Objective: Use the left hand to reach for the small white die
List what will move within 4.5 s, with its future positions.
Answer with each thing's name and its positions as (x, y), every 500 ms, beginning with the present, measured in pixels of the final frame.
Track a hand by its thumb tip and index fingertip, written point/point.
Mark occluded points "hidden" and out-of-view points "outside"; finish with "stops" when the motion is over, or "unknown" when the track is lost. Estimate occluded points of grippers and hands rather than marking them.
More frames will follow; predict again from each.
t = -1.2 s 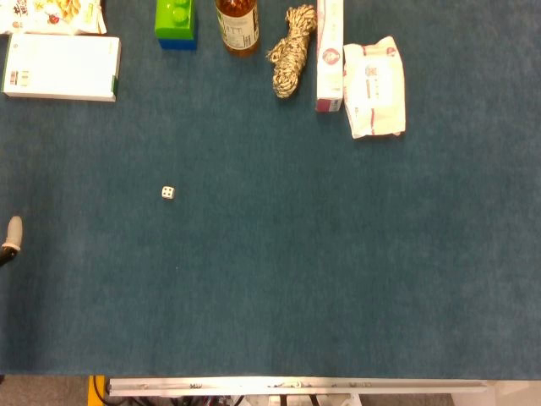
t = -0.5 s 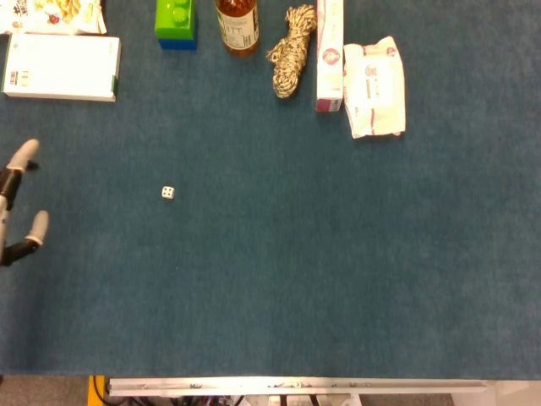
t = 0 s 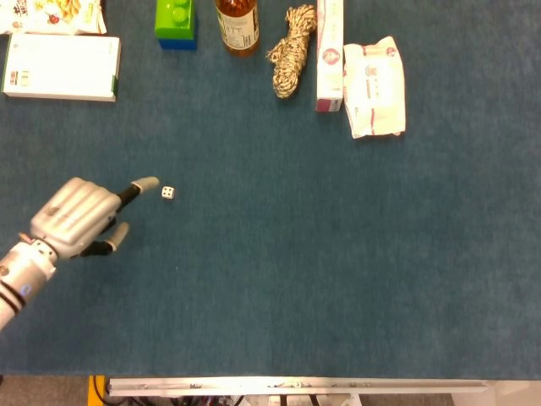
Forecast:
small white die: (168, 193) (168, 193) (168, 193) (172, 194) (182, 196) (190, 199) (193, 199) (206, 200) (219, 201) (219, 201)
left robot hand: (125, 225)/(156, 181) (123, 220)/(150, 196) (125, 216)/(150, 193) (139, 213)/(164, 192) (152, 215)/(179, 195) (160, 219)/(188, 200) (157, 217)/(181, 197) (175, 219)/(201, 200) (185, 213)/(211, 193) (124, 193)/(140, 148)

